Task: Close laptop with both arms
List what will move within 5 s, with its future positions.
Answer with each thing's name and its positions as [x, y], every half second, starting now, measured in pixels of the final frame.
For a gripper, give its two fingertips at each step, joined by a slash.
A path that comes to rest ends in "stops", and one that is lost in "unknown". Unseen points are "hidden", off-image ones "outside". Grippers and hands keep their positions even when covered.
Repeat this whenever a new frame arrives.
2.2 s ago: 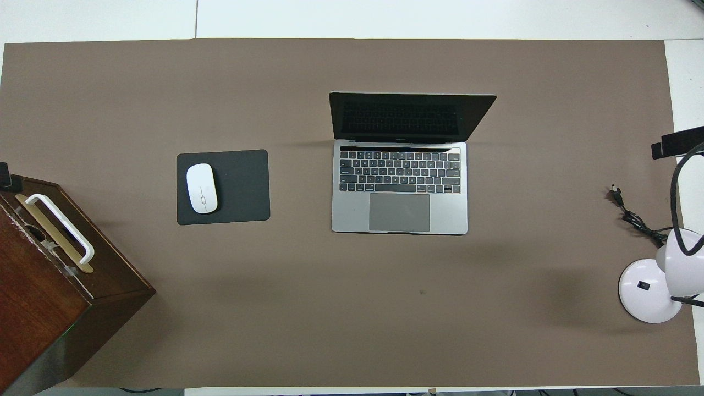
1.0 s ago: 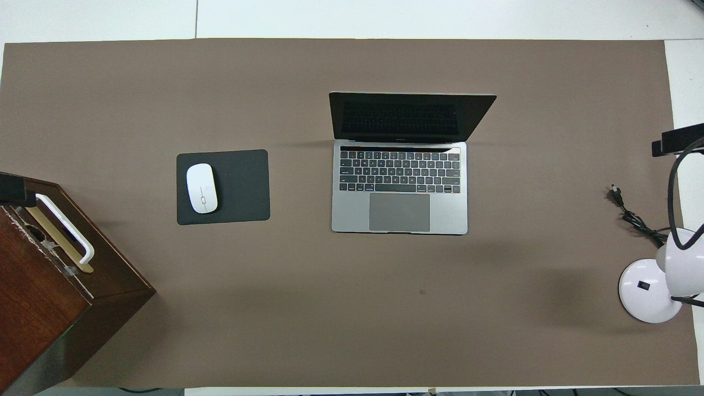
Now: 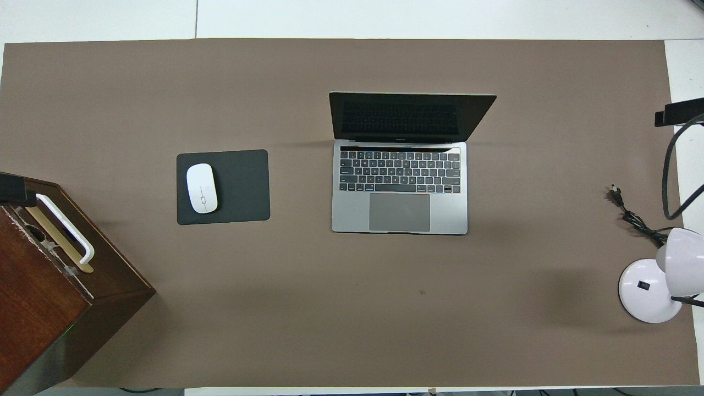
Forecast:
robot's left gripper: [27, 198]/outside [26, 198]/outside [24, 191]/outside [19, 187]/outside [8, 182]/[7, 182] [17, 182]/[17, 182] [52, 160]/[52, 161] [118, 165]/[117, 166] [189, 170]/[189, 170] [244, 186]/[243, 186] [289, 189]/[289, 189]
robot's right gripper: outside/[659, 119] [697, 74]/[642, 75] [686, 49]/[640, 50] [670, 41]/[643, 43] [643, 39]/[643, 39] [626, 36]/[625, 36] [538, 45]/[538, 45] [487, 76]/[486, 76] [474, 89]/[474, 88] stops

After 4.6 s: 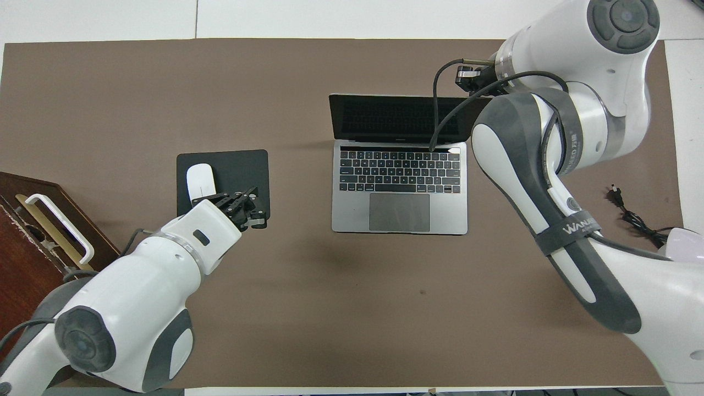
silver laptop: [404, 163] [404, 164] [404, 165] [404, 167] [404, 169] [404, 172] [401, 183] stops
robot's left gripper: [252, 188]/[252, 188] [294, 189]/[293, 189] [312, 191]/[311, 190] [326, 193]/[326, 193] [339, 203]/[339, 203] stops
robot's right gripper: [474, 91]/[473, 91] [474, 93]/[473, 92] [474, 93]/[473, 93] [474, 103]/[474, 103] [474, 107]/[473, 107] [474, 112]/[474, 112] [471, 142]/[470, 142] [473, 175]/[473, 175] [470, 186]/[469, 186] [463, 189]/[462, 189] [460, 190]/[460, 190]

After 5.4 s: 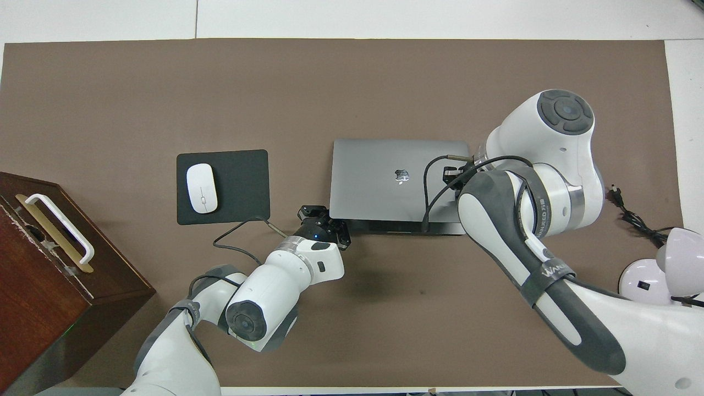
robot's left gripper: [341, 206]/[340, 206] [341, 206]/[340, 206] [340, 206]/[340, 206] [340, 206]/[340, 206] [340, 205]/[339, 205] [338, 204]/[337, 204] [328, 203]/[328, 203] [305, 214]/[304, 213] [241, 234]/[241, 234] [168, 233]/[148, 224] [95, 223]/[37, 213]
robot's right gripper: [459, 191]/[458, 191] [457, 192]/[457, 192] [457, 192]/[457, 192] [456, 191]/[456, 191] [487, 165]/[487, 164] [589, 134]/[570, 131] [664, 121]/[609, 120] [700, 131]/[639, 131] [685, 144]/[623, 148] [675, 144]/[614, 149] [677, 142]/[614, 148]

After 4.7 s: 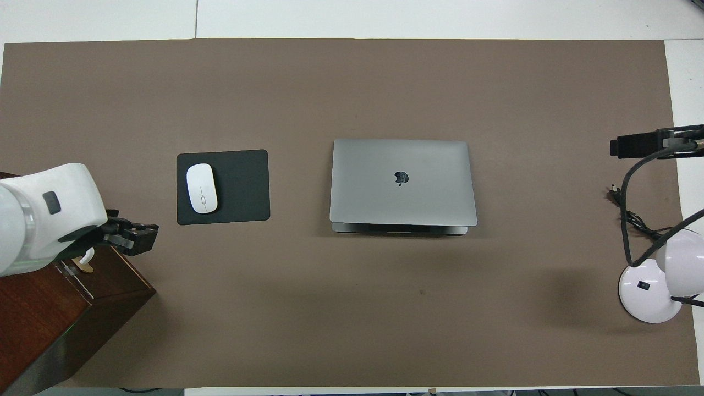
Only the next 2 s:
robot's left gripper: [152, 229]/[116, 216] [69, 220]/[10, 214] [37, 205]/outside [60, 184]/[0, 186] [63, 179]/[2, 183]
robot's right gripper: [678, 143]/[615, 148] [680, 143]/[617, 148] [683, 146]/[620, 151] [684, 147]/[621, 151] [696, 147]/[632, 150]

